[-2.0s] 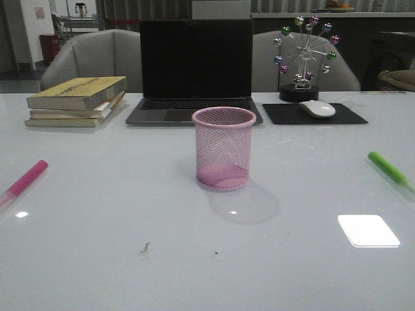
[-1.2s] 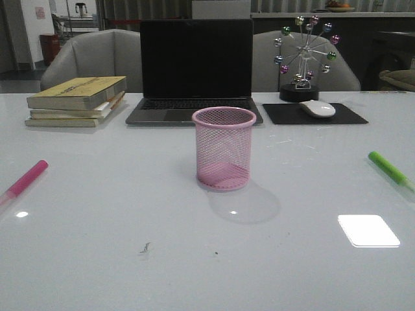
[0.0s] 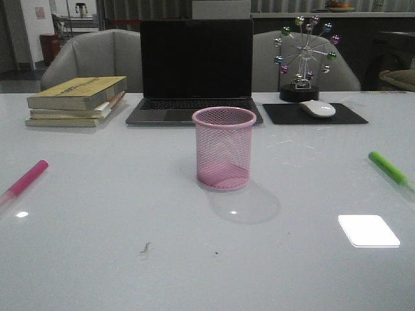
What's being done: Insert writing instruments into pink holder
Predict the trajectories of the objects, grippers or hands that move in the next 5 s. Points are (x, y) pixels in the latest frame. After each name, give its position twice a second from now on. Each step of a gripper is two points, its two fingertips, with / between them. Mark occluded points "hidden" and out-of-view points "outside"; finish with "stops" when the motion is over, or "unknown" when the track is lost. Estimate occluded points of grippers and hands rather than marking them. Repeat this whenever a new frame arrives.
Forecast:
green highlighter pen: (393, 172) (393, 172) (393, 172) (393, 172) (393, 172) (394, 173) (397, 174) (401, 176) (405, 172) (352, 62) (258, 59)
robot's right gripper: outside outside outside outside (381, 112)/(410, 110) (374, 157)/(400, 156) (377, 164)/(404, 163) (376, 166)/(396, 166) (379, 163)/(399, 163) (330, 41)/(348, 40) (243, 20)/(261, 21)

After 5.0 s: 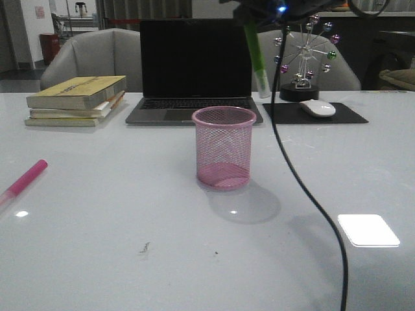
green highlighter pen: (257, 59) (231, 99) (232, 102) (230, 117) (228, 132) (228, 138) stops
robot's left gripper: outside outside outside outside outside outside outside outside/(1, 53) (16, 147)/(37, 146) (23, 173)/(43, 172) (27, 174)/(40, 173)
robot's right gripper: (243, 20)/(260, 21) (215, 62)/(231, 62) (219, 64)/(237, 65) (247, 19)/(271, 17) outside outside outside outside outside outside outside

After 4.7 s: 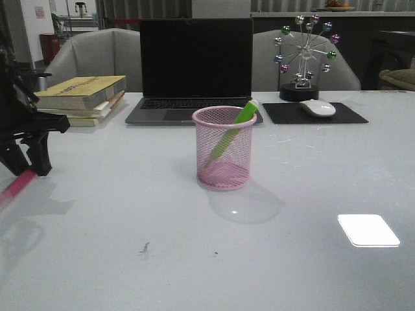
pink highlighter pen: (15, 187) (19, 177) (73, 124) (165, 40) (226, 51) (236, 109) (237, 129) (239, 135) stops
robot's left gripper: (23, 174)/(43, 173) (28, 173)/(41, 172) (82, 73)/(93, 73) outside (231, 4)/outside (240, 80)/(253, 78) (235, 37)/(262, 32) outside outside outside outside

